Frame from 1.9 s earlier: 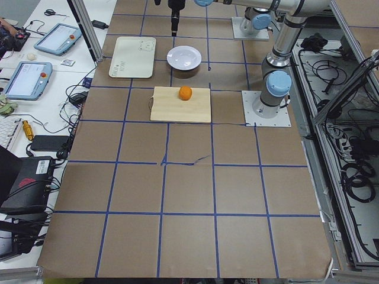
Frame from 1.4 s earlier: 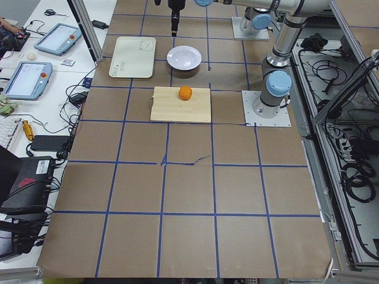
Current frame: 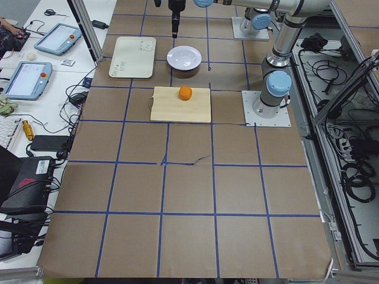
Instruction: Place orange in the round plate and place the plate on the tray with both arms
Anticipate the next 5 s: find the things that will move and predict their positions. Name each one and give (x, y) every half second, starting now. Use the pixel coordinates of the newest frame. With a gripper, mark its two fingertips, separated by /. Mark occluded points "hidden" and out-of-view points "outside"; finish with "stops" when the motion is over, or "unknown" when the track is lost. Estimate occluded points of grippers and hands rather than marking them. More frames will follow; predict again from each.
orange: (185, 93) (185, 93) (185, 93) (185, 93) (185, 93) (184, 89) (182, 83) (180, 77) (179, 71) (179, 66) (179, 60)
robot's left gripper: (175, 38)/(176, 27) (175, 39)/(176, 28) (180, 53)/(181, 42) (186, 77)/(189, 67) (183, 89)/(188, 80) (183, 96)/(189, 88) (182, 98)/(186, 91) (178, 85)/(179, 76) (183, 68)/(181, 60) (185, 63)/(182, 55) (185, 63)/(181, 54)

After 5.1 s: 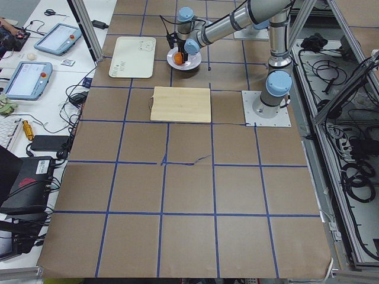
orange: (179, 59) (180, 59) (181, 59) (181, 59) (181, 59) (181, 59) (181, 59) (181, 59) (181, 58) (175, 57) (166, 53)
white round plate: (184, 58) (184, 58) (184, 58) (184, 58) (184, 58) (184, 58) (184, 58) (184, 57) (184, 57) (180, 55) (171, 50)
robot's left gripper: (184, 63)/(181, 52) (182, 52)/(179, 42) (185, 36)/(184, 25) (188, 33)/(189, 21) (180, 42)/(182, 31) (173, 39)/(174, 28) (175, 37)/(176, 25) (173, 39)/(174, 27) (173, 38)/(174, 27) (173, 39)/(174, 27) (177, 43)/(178, 31)
robot's right gripper: outside outside (174, 8)/(176, 5) (179, 31)/(182, 30) (181, 44)/(184, 43) (182, 49)/(185, 48) (184, 52)/(186, 51) (185, 56)/(187, 55) (185, 55)/(186, 55) (182, 52)/(183, 52) (176, 48)/(177, 47)

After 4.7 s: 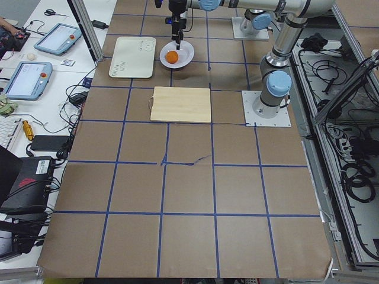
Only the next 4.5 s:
orange: (172, 57) (161, 50) (145, 48) (130, 50) (130, 57) (131, 56) stops
white round plate: (177, 54) (166, 47) (150, 45) (134, 48) (134, 53) stops
robot's left gripper: (174, 40)/(175, 28) (181, 44)/(182, 32) stops
robot's right gripper: (179, 50)/(180, 50) (171, 44)/(172, 44) (150, 39)/(150, 39) (139, 43)/(139, 43) (139, 46)/(139, 45) (135, 34)/(138, 32) (147, 14)/(150, 10) outside outside outside

